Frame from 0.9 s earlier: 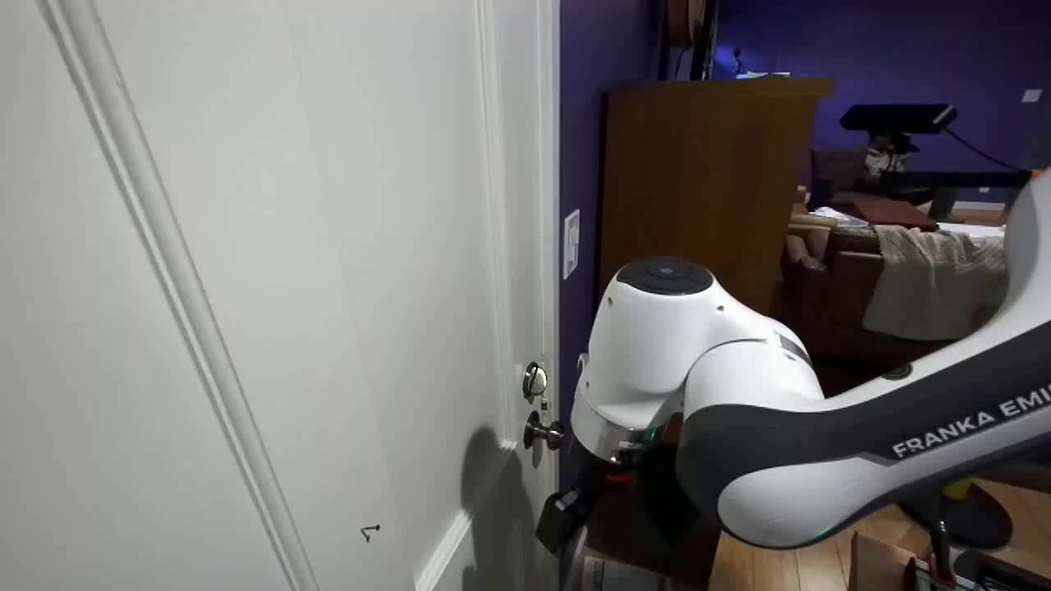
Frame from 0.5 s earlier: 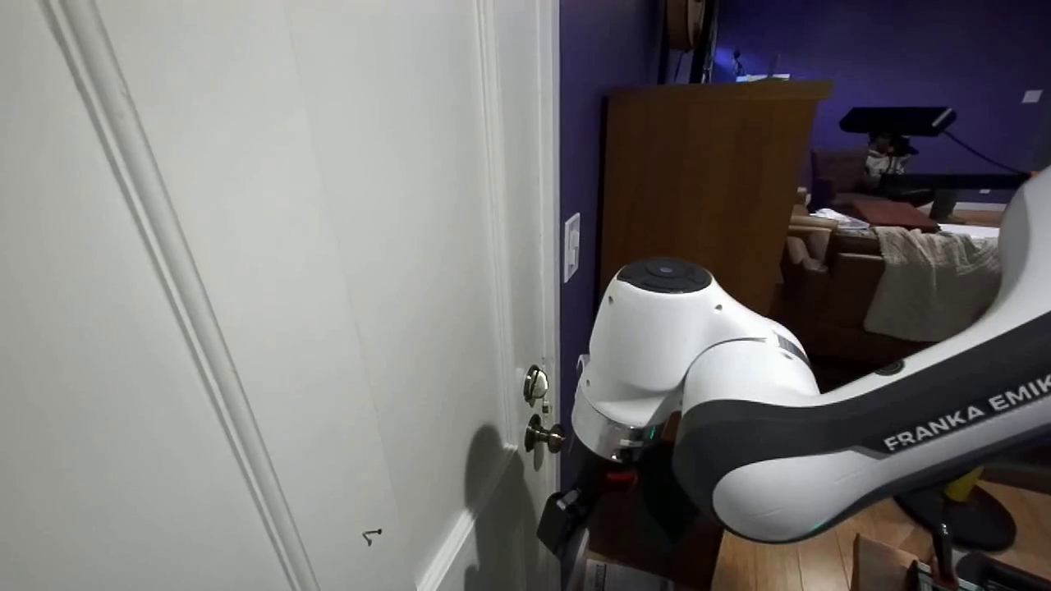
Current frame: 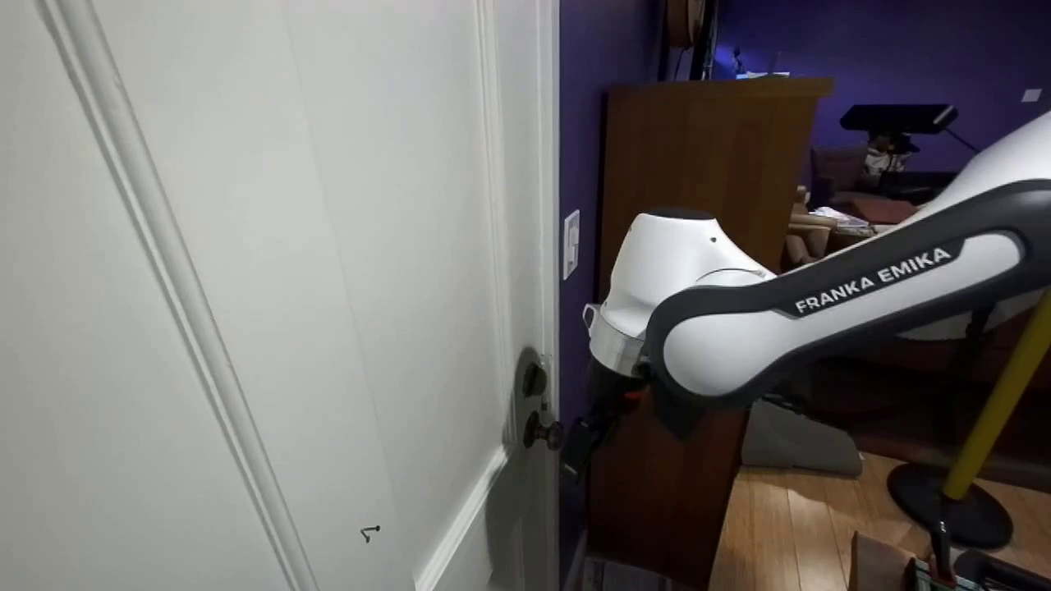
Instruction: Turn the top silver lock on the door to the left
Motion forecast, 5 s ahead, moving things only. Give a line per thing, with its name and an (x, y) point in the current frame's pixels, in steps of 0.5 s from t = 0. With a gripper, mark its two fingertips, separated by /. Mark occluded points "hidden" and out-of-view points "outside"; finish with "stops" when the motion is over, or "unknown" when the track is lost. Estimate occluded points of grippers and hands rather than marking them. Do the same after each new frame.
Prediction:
gripper: (602, 443)/(572, 478) (608, 408)/(590, 431) (597, 395)/(583, 411) (592, 393)/(578, 410) (577, 389)/(560, 402) (558, 385)/(545, 392) (548, 383)/(544, 386) stops

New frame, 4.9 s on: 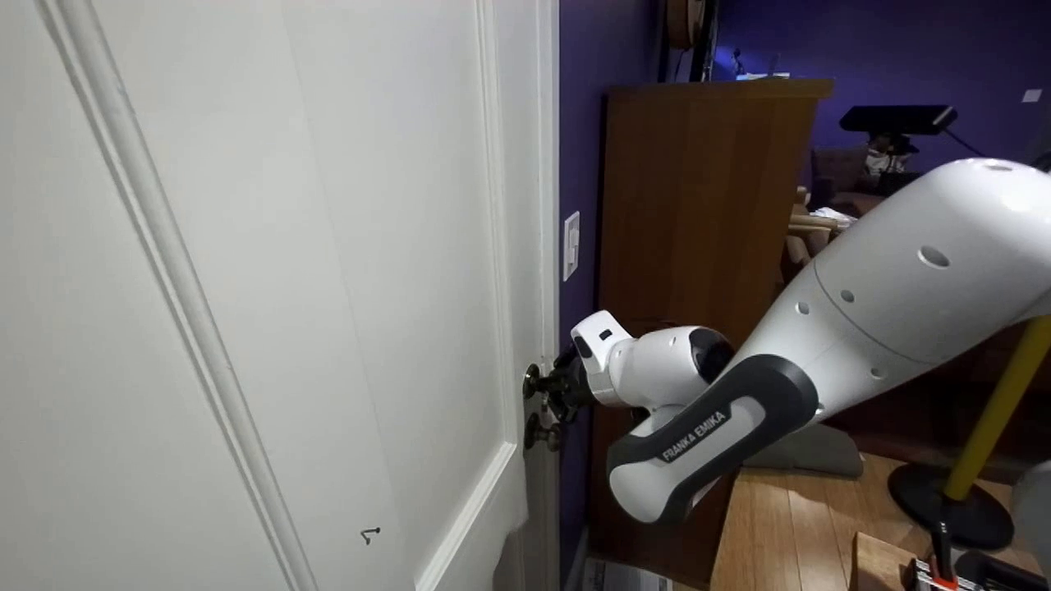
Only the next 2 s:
gripper: (542, 382)/(541, 388) (543, 382)/(543, 388) (534, 387)/(535, 393) (572, 404)/(578, 419) (611, 357)/(631, 394)

